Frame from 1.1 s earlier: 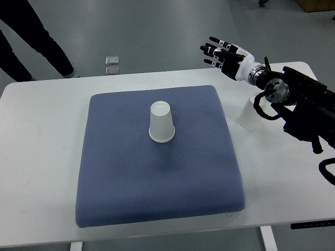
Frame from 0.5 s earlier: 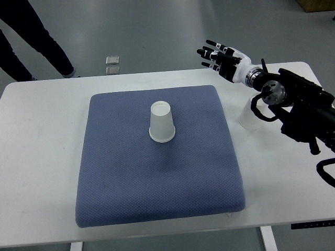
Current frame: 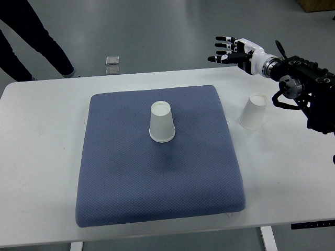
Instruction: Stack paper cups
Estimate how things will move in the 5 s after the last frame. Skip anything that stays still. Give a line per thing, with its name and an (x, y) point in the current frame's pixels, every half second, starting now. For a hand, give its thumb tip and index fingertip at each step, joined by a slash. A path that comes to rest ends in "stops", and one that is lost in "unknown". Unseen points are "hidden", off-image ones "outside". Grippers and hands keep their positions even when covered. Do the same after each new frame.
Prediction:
white paper cup: (253, 112) (253, 112) (253, 112) (253, 112) (253, 112) (224, 90) (188, 74) (159, 96) (159, 105) (162, 118) (162, 120)
five-fingered robot hand: (208, 59)/(216, 38) (248, 88)/(242, 61) (263, 110)/(255, 84) (259, 112)/(256, 87) (255, 114)/(257, 90) (227, 93)/(227, 67) (192, 77)/(187, 49) (163, 98)/(149, 71) (164, 105)/(146, 79) (174, 100)/(156, 75) (183, 76)/(188, 51)

